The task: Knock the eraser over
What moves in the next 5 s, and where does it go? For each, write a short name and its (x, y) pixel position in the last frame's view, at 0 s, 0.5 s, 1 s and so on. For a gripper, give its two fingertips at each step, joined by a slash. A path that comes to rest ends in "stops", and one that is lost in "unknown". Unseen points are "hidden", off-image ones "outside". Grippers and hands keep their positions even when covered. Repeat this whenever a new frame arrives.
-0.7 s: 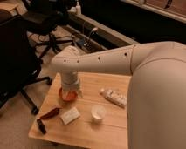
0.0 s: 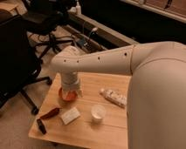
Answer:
black whiteboard eraser: (41, 126) (41, 126) (41, 126) (41, 126) (41, 126) (41, 126) (41, 126) (41, 126) (41, 126) (46, 124) (52, 121)
robot's right gripper: (65, 98)/(83, 96) (65, 98)/(83, 96) (65, 98)/(83, 96) (65, 98)/(83, 96) (55, 100)/(74, 96) (29, 112)/(50, 102) (2, 139)/(27, 121) outside/(16, 135) (13, 140)/(15, 139) (37, 126)/(38, 125) (61, 102)/(63, 101)

